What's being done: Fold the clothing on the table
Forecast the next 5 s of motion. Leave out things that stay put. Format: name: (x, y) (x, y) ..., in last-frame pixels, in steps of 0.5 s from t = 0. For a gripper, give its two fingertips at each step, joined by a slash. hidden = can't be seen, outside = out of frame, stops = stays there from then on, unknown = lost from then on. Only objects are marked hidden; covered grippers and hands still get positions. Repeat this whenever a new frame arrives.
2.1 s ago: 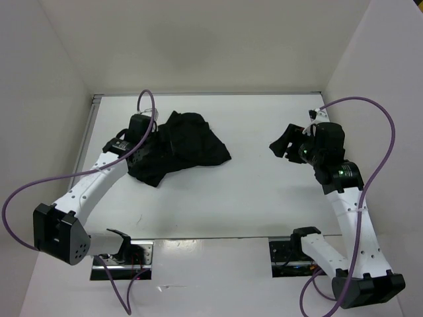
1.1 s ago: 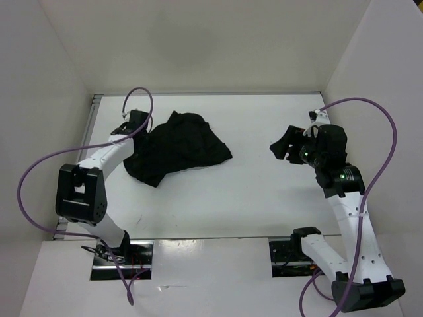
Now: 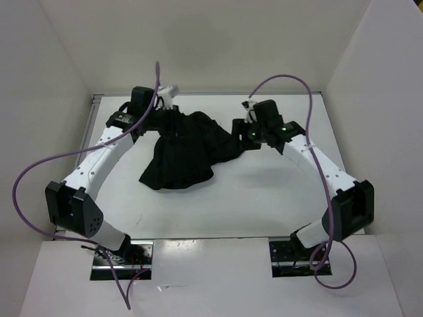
black pleated skirt: (188, 153) (188, 153) (188, 153) (188, 149) (204, 147) (224, 152) (231, 155) (234, 151) (236, 147) stops
robot's left gripper: (189, 134)/(190, 134) (156, 137)/(156, 137) (152, 142)/(152, 142) (152, 146)/(152, 146) (152, 150)/(152, 150) (168, 159)/(170, 158) (197, 183)/(204, 181) (210, 181)/(211, 181) (196, 145)/(196, 145) (182, 161)/(196, 158) (178, 161)/(188, 159)
robot's right gripper: (227, 148)/(239, 147) (190, 160)/(199, 157) (196, 158)/(203, 157) (193, 156)/(193, 156) (230, 109)/(230, 109) (278, 156)/(278, 156) (282, 153)/(282, 153) (283, 152)/(283, 152) (270, 173)/(270, 173) (268, 176)/(268, 176) (270, 177)/(270, 177)

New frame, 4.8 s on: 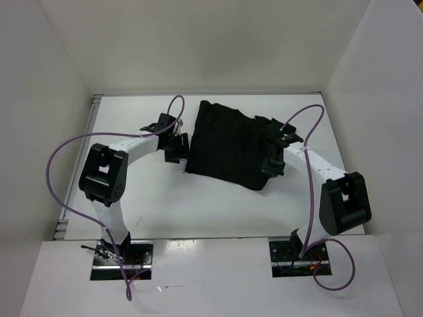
black pleated skirt: (235, 145) (236, 145) (238, 146) (240, 145) (238, 140) (233, 134) (226, 162) (227, 144) (226, 116) (224, 153) (231, 170)
robot's left gripper: (180, 162)/(191, 160) (177, 163)/(187, 162) (189, 168)/(198, 167) (210, 172)/(210, 172) (196, 140)/(196, 140) (179, 108)/(179, 108) (165, 123)/(165, 123) (182, 110)/(182, 110) (168, 87)/(168, 87) (173, 173)/(173, 173) (179, 149)/(179, 149)
robot's right gripper: (270, 176)/(270, 176) (269, 177)/(269, 177) (269, 176)/(269, 176) (270, 175)/(270, 175) (279, 144)/(279, 144) (280, 113)/(280, 113) (303, 124)/(303, 124) (265, 114)/(265, 114) (280, 89)/(280, 89) (263, 178)/(263, 178) (267, 176)/(267, 176)

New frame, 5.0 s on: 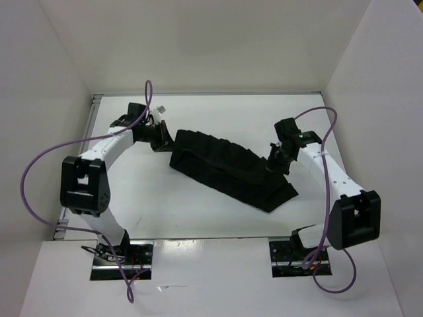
black pleated skirt: (231, 170) (234, 165) (237, 164) (237, 164) (238, 165) (236, 163) (233, 160) (229, 157) (227, 155) (226, 155) (221, 156)
robot's left gripper: (179, 149)/(179, 149) (189, 130)/(195, 127) (192, 117)/(200, 112) (194, 121)/(194, 121) (197, 143)/(197, 143) (188, 161)/(188, 161) (187, 157)/(187, 157) (190, 134)/(190, 134) (195, 152)/(195, 152) (200, 160)/(200, 160) (203, 159)/(203, 159)
robot's right gripper: (267, 176)/(267, 176) (267, 176)/(267, 176) (277, 163)/(281, 167) (264, 153)/(270, 156) (259, 174)/(262, 175) (255, 162)/(257, 163) (261, 132)/(277, 137) (284, 145)/(298, 154) (275, 148)/(287, 158) (259, 156)/(264, 158) (260, 160)/(260, 160)

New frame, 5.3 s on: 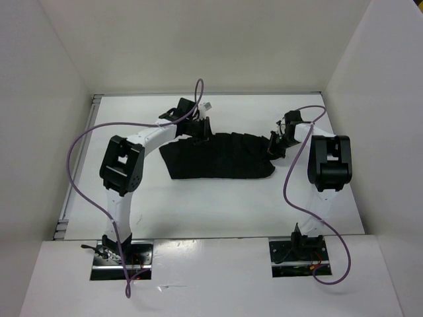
black pleated skirt: (218, 157) (218, 156) (214, 152) (214, 149) (215, 148) (216, 147) (214, 150) (210, 153) stops
robot's left gripper: (217, 146)/(217, 146) (222, 151)/(222, 151) (228, 150)/(228, 150) (219, 144)/(224, 143) (180, 136)/(180, 136) (176, 153)/(176, 153) (190, 158)/(190, 158) (181, 155)/(181, 155) (157, 132)/(171, 128) (177, 156)/(189, 150) (186, 156)/(189, 154)
robot's right gripper: (262, 160)/(262, 160) (261, 158)/(261, 158) (237, 137)/(237, 137) (237, 134)/(237, 134) (243, 136)/(243, 136) (245, 138)/(245, 138) (210, 143)/(210, 143) (188, 143)/(197, 143) (196, 117)/(206, 116) (211, 130)/(222, 131) (213, 131)/(223, 132)

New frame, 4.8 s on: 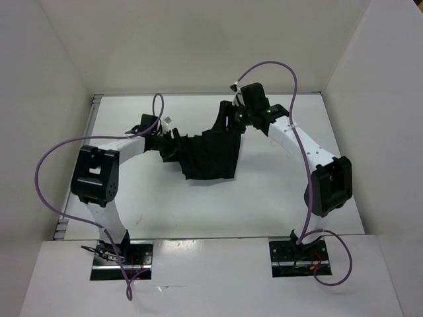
black pleated skirt: (209, 154) (211, 152) (209, 143) (205, 140) (199, 139) (199, 139) (198, 142) (196, 147) stops
robot's left gripper: (182, 159)/(191, 154) (190, 148)/(190, 148) (198, 132)/(198, 132) (195, 132)/(195, 132) (178, 144)/(186, 141) (171, 112)/(171, 112) (197, 151)/(197, 151) (194, 160)/(194, 160) (191, 145)/(191, 145) (188, 170)/(188, 170) (186, 165)/(191, 162)
robot's right gripper: (212, 130)/(223, 131) (214, 138)/(225, 140) (215, 141)/(226, 142) (216, 140)/(226, 142) (219, 142)/(230, 144) (220, 137)/(230, 138) (219, 129)/(229, 131) (226, 128)/(236, 131) (226, 134)/(236, 136) (228, 135)/(238, 138) (238, 134)/(248, 136)

